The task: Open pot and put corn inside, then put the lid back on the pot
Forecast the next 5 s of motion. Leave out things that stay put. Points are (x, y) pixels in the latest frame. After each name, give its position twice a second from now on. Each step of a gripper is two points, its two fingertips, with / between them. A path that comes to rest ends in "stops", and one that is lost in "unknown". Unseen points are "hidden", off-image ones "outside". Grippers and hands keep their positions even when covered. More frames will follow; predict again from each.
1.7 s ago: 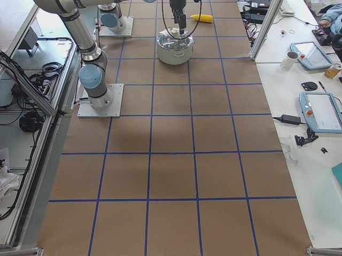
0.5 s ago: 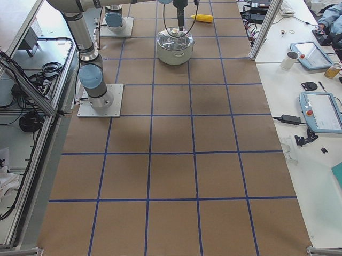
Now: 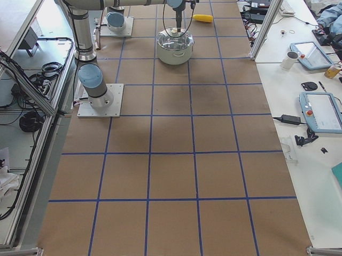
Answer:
glass pot lid: (175, 39) (175, 39) (175, 39) (175, 38) (177, 41) (183, 51) (187, 61) (187, 66) stops
yellow corn cob: (203, 18) (203, 18) (203, 18) (203, 17) (203, 17) hidden hidden hidden (174, 43) (174, 44) (175, 46)
robot's left gripper: outside/(197, 3) (202, 8)/(199, 14) (201, 12)/(198, 18) (201, 13)/(198, 19) (199, 13)/(198, 16) (196, 3)/(195, 6) (192, 10)/(192, 12) (183, 23)/(182, 25) (171, 32)/(171, 34) (171, 34)/(170, 37) (174, 28)/(172, 35)
robot's right gripper: (179, 25)/(179, 33) (177, 28)/(176, 36) (177, 29)/(176, 37) (176, 32)/(176, 37) (178, 30)/(177, 34) (184, 35)/(185, 40) (189, 54)/(191, 60) (189, 59)/(191, 65) stops

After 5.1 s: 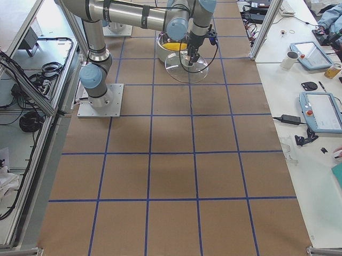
glass pot lid: (186, 67) (184, 54) (180, 42) (176, 36) (175, 36) stops
robot's left gripper: (175, 25)/(173, 32) (186, 7)/(185, 15) outside/(189, 3) outside outside outside outside stops
robot's right gripper: (188, 58)/(190, 64) (186, 48)/(187, 53) (181, 34)/(182, 39) (178, 28)/(178, 33) (176, 29)/(175, 33) (176, 31)/(175, 35) (176, 32)/(175, 36) (176, 31)/(176, 36) (176, 32)/(176, 36) (176, 33)/(176, 37) (179, 28)/(180, 36)

